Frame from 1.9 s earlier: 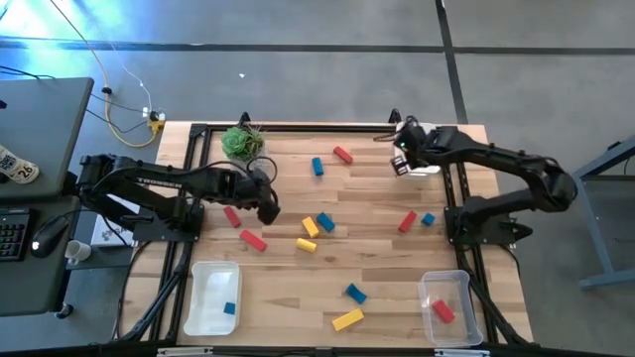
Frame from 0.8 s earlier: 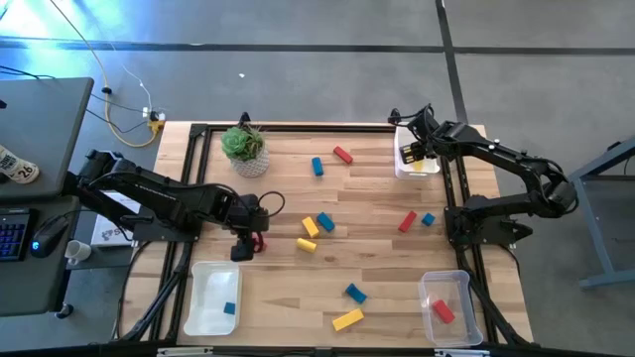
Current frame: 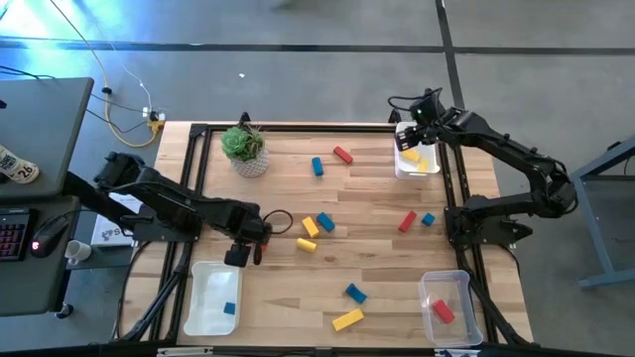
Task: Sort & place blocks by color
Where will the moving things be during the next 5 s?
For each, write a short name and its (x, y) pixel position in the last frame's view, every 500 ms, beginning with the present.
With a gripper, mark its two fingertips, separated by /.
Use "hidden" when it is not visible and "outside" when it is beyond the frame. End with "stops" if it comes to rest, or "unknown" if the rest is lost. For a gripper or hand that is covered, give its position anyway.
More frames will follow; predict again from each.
white plastic container: (213, 298) (220, 299) (235, 301) (234, 303) (231, 306) (224, 310) (213, 314) (211, 316) (211, 312) (211, 305) (216, 291)
small blue block: (229, 308) (233, 300) (239, 279) (241, 279) (240, 281) (232, 286) (220, 291) hidden hidden hidden hidden
robot's left gripper: (252, 234)/(248, 248) (249, 230)/(247, 244) (252, 229)/(251, 243) (258, 231)/(258, 246) (265, 266)/(265, 281) (255, 283)/(254, 298) (245, 282)/(244, 298) (237, 301)/(236, 319) (211, 284)/(214, 301) (210, 271)/(213, 287) (230, 259)/(231, 275)
robot's right gripper: (408, 135)/(417, 132) (407, 131)/(417, 128) (405, 132)/(415, 129) (405, 132)/(415, 129) (405, 132)/(415, 129) (403, 133)/(413, 131) (395, 141)/(405, 137) (393, 142)/(402, 140) (386, 151)/(395, 148) stops

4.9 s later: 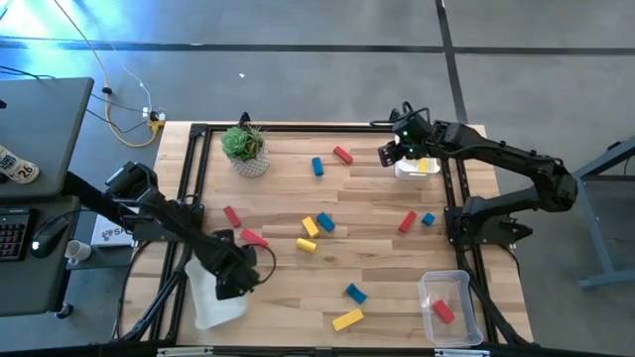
white plastic container: (215, 292) (216, 290) (216, 290) (215, 290) (203, 296) stops
robot's left gripper: (228, 260)/(229, 275) (235, 257)/(236, 273) (251, 261)/(253, 277) (247, 267)/(249, 283) (233, 282)/(234, 298) (227, 289)/(229, 305) (248, 276)/(247, 293) (266, 240)/(262, 256) (257, 230)/(251, 243) (250, 231)/(243, 244) (248, 231)/(243, 239)

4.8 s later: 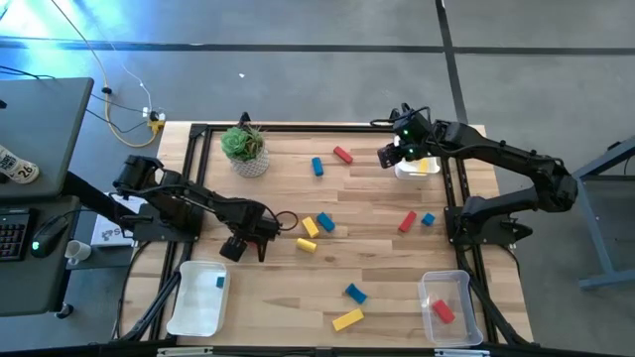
long red block: (253, 240) (258, 237) (266, 232) (307, 205) (316, 187) (315, 185) (315, 178) (319, 186) (328, 198) (354, 230) (385, 252)
robot's left gripper: (249, 230)/(242, 241) (247, 233)/(244, 238) (260, 225)/(258, 231) (302, 201)/(301, 207) (311, 184)/(312, 191) (308, 182)/(309, 189) (309, 176)/(310, 183) stops
robot's right gripper: (385, 153)/(394, 150) (375, 164)/(384, 161) (353, 174)/(360, 173) (347, 173)/(354, 173) (322, 173)/(327, 172) (317, 179)/(323, 177) (317, 177)/(324, 176) (321, 177)/(321, 176) (329, 197)/(330, 196) (354, 225)/(355, 224) (390, 249)/(391, 248)

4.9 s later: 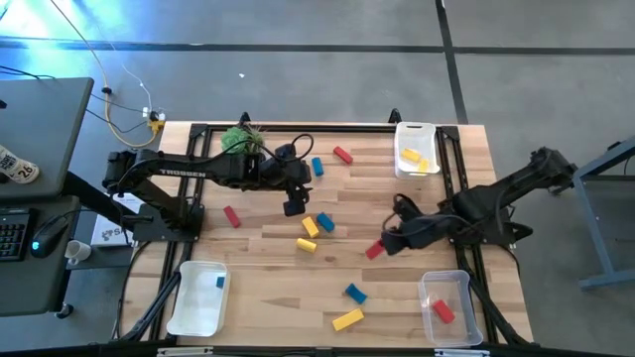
long red block: (378, 248) (414, 269) (450, 291) (443, 300) stops
robot's left gripper: (310, 173)/(312, 187) (310, 173)/(312, 187) (310, 173)/(312, 187) (309, 174)/(312, 188) (313, 192)/(310, 206) (317, 206)/(309, 218) (315, 221)/(306, 231) stops
robot's right gripper: (381, 243)/(383, 242) (432, 274)/(434, 273) (452, 282)/(454, 281) (452, 294)/(458, 290) (444, 293)/(454, 288) (432, 291)/(442, 287) (418, 273)/(428, 270) (414, 266)/(424, 262) stops

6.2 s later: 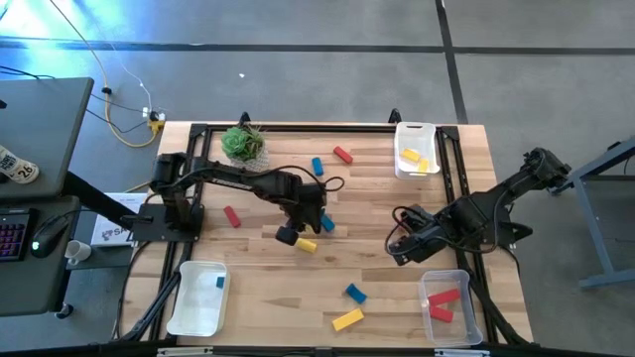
yellow block: hidden (315, 219) (326, 211) (337, 207) (344, 204) (353, 202) (363, 199) (376, 192) hidden (412, 149) (415, 146)
robot's left gripper: (308, 222)/(305, 228) (310, 218)/(308, 224) (322, 212)/(321, 219) (342, 207)/(341, 214) (348, 204)/(347, 211) (347, 205)/(346, 213) (345, 198)/(344, 213) (334, 181)/(336, 197) (331, 168)/(333, 183) (327, 156)/(331, 171) (326, 152)/(330, 167)
robot's right gripper: (398, 250)/(407, 245) (368, 230)/(376, 222) (347, 206)/(352, 191) (346, 205)/(351, 189) (343, 211)/(348, 195) (343, 210)/(344, 203) (344, 208)/(347, 202) (375, 197)/(380, 193) (399, 168)/(406, 165) (419, 141)/(426, 139) (412, 143)/(418, 141)

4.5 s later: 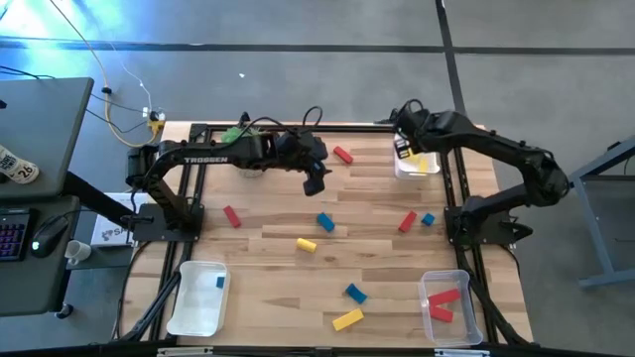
robot's left gripper: (327, 156)/(331, 171) (326, 152)/(330, 167) (325, 150)/(329, 165) (325, 150)/(329, 164) (321, 143)/(327, 157) (310, 143)/(316, 156) (301, 140)/(309, 152) stops
robot's right gripper: (419, 141)/(426, 139) (412, 143)/(418, 141) (414, 147)/(422, 143) (406, 147)/(418, 142) (377, 117)/(389, 113) (346, 118)/(356, 113) (341, 136)/(350, 130) (339, 155)/(347, 148) (344, 163)/(351, 156) (351, 167)/(354, 164) (360, 175)/(363, 172)

